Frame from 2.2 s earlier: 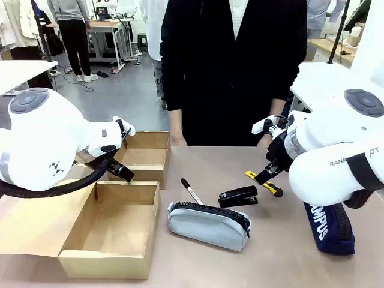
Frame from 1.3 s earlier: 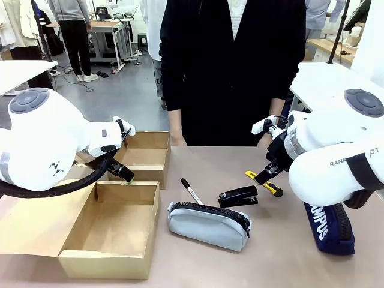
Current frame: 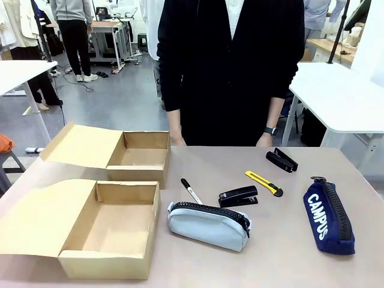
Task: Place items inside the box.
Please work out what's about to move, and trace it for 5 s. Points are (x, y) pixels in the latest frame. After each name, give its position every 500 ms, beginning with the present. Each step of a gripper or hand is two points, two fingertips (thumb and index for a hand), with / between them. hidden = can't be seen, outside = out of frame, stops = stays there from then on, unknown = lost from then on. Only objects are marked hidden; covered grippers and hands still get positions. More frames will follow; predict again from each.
black stapler: (238, 197) (238, 197) (238, 197) (238, 197) (220, 185) (174, 157) (142, 145) (133, 157) stops
hand on the left: (186, 149)/(181, 158) (190, 148)/(185, 157) (197, 154)/(194, 163) (214, 187)/(220, 193) (210, 194)/(216, 197) (172, 161)/(167, 164) (147, 146)/(136, 150) (139, 156)/(131, 164) (154, 140)/(141, 142) (184, 131)/(180, 136) (161, 147)/(156, 154)
hand on the right: (255, 149)/(259, 158) (255, 149)/(259, 158) (255, 149)/(259, 158) (256, 149)/(261, 157) (256, 149)/(261, 157) (254, 149)/(258, 158) (250, 149)/(254, 158) (246, 149)/(250, 158) (243, 148)/(248, 157) outside outside
robot's right gripper: outside outside outside (374, 162)/(365, 147) outside outside (316, 165)/(307, 167) (284, 173)/(273, 180) (237, 185)/(227, 209) (219, 186)/(209, 209) (209, 210)/(201, 233)

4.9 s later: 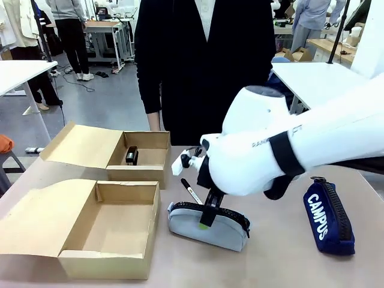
light gray pencil case: (209, 226) (209, 226) (210, 226) (212, 226) (209, 214) (205, 199) (192, 197) (165, 211) (134, 216) (104, 213) (99, 217)
yellow utility knife: hidden (264, 184) (264, 184) (264, 184) (260, 181) (255, 177) (252, 175) hidden hidden hidden hidden
hand on the left: (161, 146)/(156, 154) (164, 148)/(159, 156) (169, 147)/(164, 156) (175, 146)/(168, 155) (179, 146)/(172, 156) (182, 147)/(176, 156) (184, 147)/(179, 156) outside outside outside outside
robot's right gripper: (211, 203)/(202, 226) (206, 221)/(202, 236) (207, 221)/(203, 234) (209, 226)/(208, 228) (219, 200)/(217, 202) (220, 205)/(217, 207) (177, 191)/(173, 191) (148, 204)/(144, 203) (137, 203)/(133, 203) (108, 201)/(104, 201) (103, 207)/(99, 207)

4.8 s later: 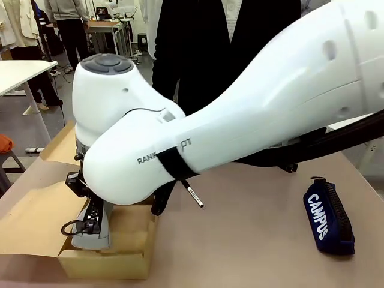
light gray pencil case: (95, 215) (104, 221) (112, 227) stops
white marker with black cap: (192, 193) (192, 193) (192, 193) (192, 193) (192, 193) (192, 193) (192, 193) (192, 193) (192, 193) (192, 193) (193, 178)
hand on the left: outside outside (163, 131)/(151, 136) (163, 137)/(153, 142) (163, 143)/(155, 149) (162, 147)/(157, 155) (159, 146)/(154, 154) (171, 146)/(164, 155) (201, 131)/(199, 140) (207, 169)/(201, 183) (202, 169)/(199, 180)
hand on the right: outside outside outside outside outside outside (241, 146)/(246, 155) (242, 147)/(246, 156) (251, 148)/(255, 157) (257, 148)/(261, 157) (257, 148)/(262, 157)
robot's right gripper: (100, 204)/(96, 203) (107, 215)/(104, 215) (126, 222)/(95, 222) (121, 220)/(94, 219) (152, 203)/(112, 208) (226, 205)/(187, 214) (244, 176)/(209, 174) (327, 157)/(314, 127) outside (382, 170)/outside outside

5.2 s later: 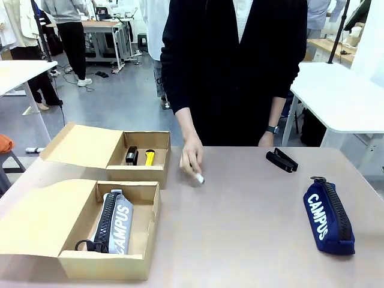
black stapler: (282, 160) (282, 160) (282, 160) (282, 160) (282, 160) (282, 160) (283, 160) (284, 161) (286, 160) (292, 147) (332, 133)
white marker with black cap: (194, 171) (164, 140) (142, 156) (140, 161) stops
hand on the left: (200, 164)/(199, 173) (167, 135)/(167, 145) (150, 147)/(145, 157) (174, 130)/(170, 138) (182, 133)/(178, 141) (167, 146)/(160, 154) (163, 148)/(157, 156) (162, 151)/(156, 159) (160, 149)/(154, 157) (173, 146)/(166, 155) (181, 146)/(174, 155)
hand on the right: (257, 148)/(262, 157) (257, 148)/(261, 157) (254, 148)/(259, 157) (250, 148)/(255, 157) (246, 147)/(251, 156) (242, 147)/(247, 156) (243, 148)/(248, 157) (246, 151)/(251, 160) (245, 148)/(250, 157) (245, 147)/(251, 156) (253, 143)/(257, 152)
robot's right gripper: outside (377, 170)/(379, 139) (331, 132)/(312, 121) (331, 124)/(312, 116) (302, 133)/(286, 130) (289, 152)/(273, 152) (284, 159)/(270, 161) (280, 159)/(277, 160) (284, 158)/(276, 159) (287, 149)/(278, 148) (327, 133)/(318, 128)

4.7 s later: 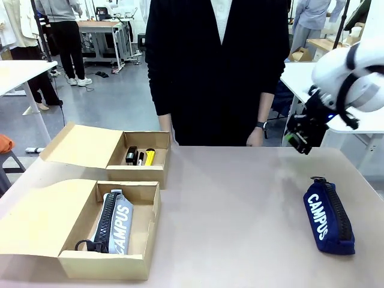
navy blue pencil case: (329, 218) (329, 218) (329, 218) (304, 209) (279, 200) (254, 191) (230, 181) (205, 172) (180, 163) (155, 154) (155, 154)
black stapler: (298, 142) (355, 127) (383, 120) hidden hidden hidden hidden hidden hidden hidden (372, 134)
hand on the left: (178, 146)/(170, 155) (183, 146)/(177, 155) (182, 145)/(177, 154) (180, 146)/(173, 154) (177, 146)/(168, 153) (175, 147)/(164, 153) (172, 148)/(160, 152) (170, 148)/(156, 152) (167, 149)/(151, 152) (164, 149)/(147, 151) (183, 121)/(179, 126)
hand on the right: (246, 146)/(251, 155) (258, 141)/(261, 149) (316, 199)/(344, 203) (307, 191)/(332, 196) (298, 184)/(319, 190) (289, 177)/(307, 184) (279, 170)/(294, 177) (270, 163)/(282, 171) (261, 156)/(269, 164) (252, 149)/(257, 158) (246, 148)/(251, 157)
robot's right gripper: (298, 141)/(289, 138) (352, 126)/(343, 119) outside/(381, 110) outside outside outside outside outside outside outside (358, 133)/(357, 124)

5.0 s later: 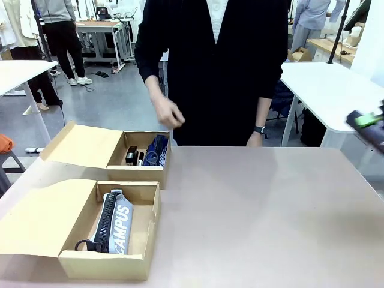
black stapler: (372, 134) (231, 173) (193, 179) (154, 191) (121, 218) (130, 225) (135, 238) stops
cardboard box with hinged lid: (123, 155) (123, 155) (123, 155) (123, 155) (123, 155) (123, 155) (124, 152) (129, 150) (137, 153) (138, 157) (138, 158)
hand on the left: (183, 121)/(179, 126) (163, 145)/(157, 154) (160, 145)/(155, 153) (158, 145)/(153, 153) outside (135, 114)/(125, 121) (109, 101)/(104, 113) (118, 96)/(113, 107) (152, 109)/(142, 112) (169, 130)/(163, 130) (169, 130)/(165, 135)
hand on the right: (246, 148)/(251, 157) (242, 148)/(247, 157) outside outside outside outside (87, 132)/(77, 153) (101, 127)/(88, 150) (140, 133)/(130, 149) (157, 152)/(162, 161) (158, 160)/(165, 165)
robot's right gripper: (358, 133)/(357, 124) (229, 170)/(220, 165) (210, 169)/(199, 165) (139, 183)/(124, 181) (125, 210)/(104, 211) (126, 196)/(100, 196) (128, 188)/(96, 183) (219, 207)/(207, 190) (257, 205)/(252, 187) (342, 160)/(370, 121) (380, 189)/outside

